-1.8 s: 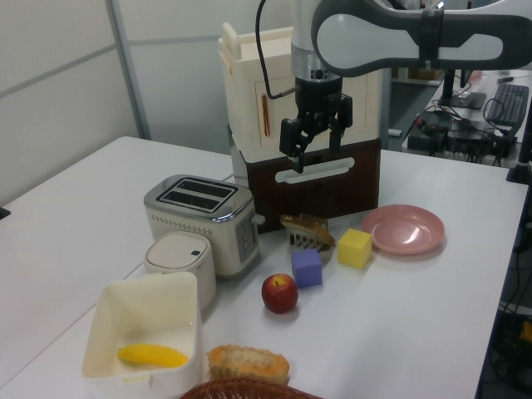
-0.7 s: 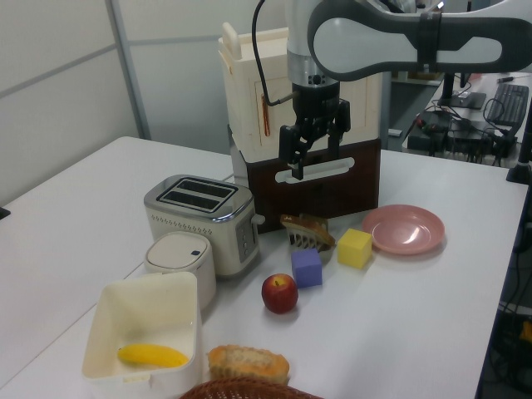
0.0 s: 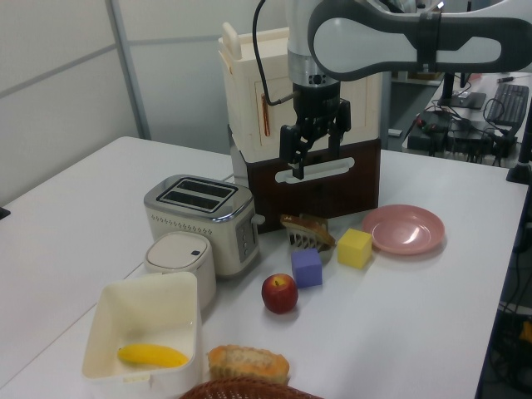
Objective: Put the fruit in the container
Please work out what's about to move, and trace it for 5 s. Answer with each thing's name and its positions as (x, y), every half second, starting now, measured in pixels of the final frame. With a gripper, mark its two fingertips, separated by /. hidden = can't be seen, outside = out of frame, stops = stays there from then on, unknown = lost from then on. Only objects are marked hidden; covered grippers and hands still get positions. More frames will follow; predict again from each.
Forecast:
gripper: (333, 157)/(300, 176) (333, 157)/(300, 177) (333, 159)/(300, 179) (333, 162)/(301, 182) (320, 175)/(289, 195) (303, 210)/(274, 233) (299, 214)/(270, 238) (299, 214)/(270, 237) (279, 250)/(252, 276) (287, 254)/(261, 278) (297, 257)/(271, 281)

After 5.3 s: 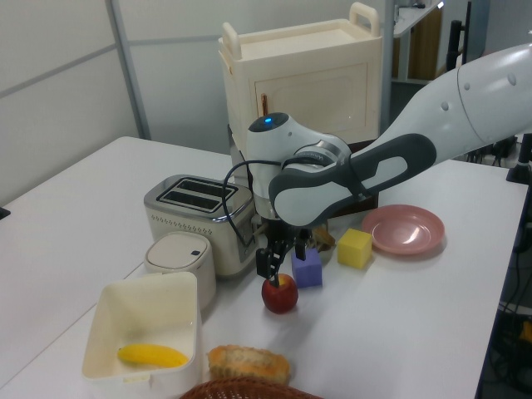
red apple: (279, 293) (281, 293) (281, 291) (279, 289) (242, 243) (206, 254) (177, 259) (157, 284) (156, 301) (150, 334) (126, 363)
yellow banana: (153, 355) (153, 355) (153, 355) (153, 355) (153, 355) (153, 355) (153, 355) (153, 355) (153, 355) (156, 348) (158, 339)
gripper: (300, 259)/(275, 284) (296, 275)/(274, 301) (293, 280)/(275, 303) (292, 280)/(274, 303) (256, 230)/(234, 253) (222, 240)/(198, 265) (192, 244)/(171, 272) (171, 268)/(151, 300) (165, 270)/(146, 303) (166, 268)/(146, 307) (180, 258)/(158, 295)

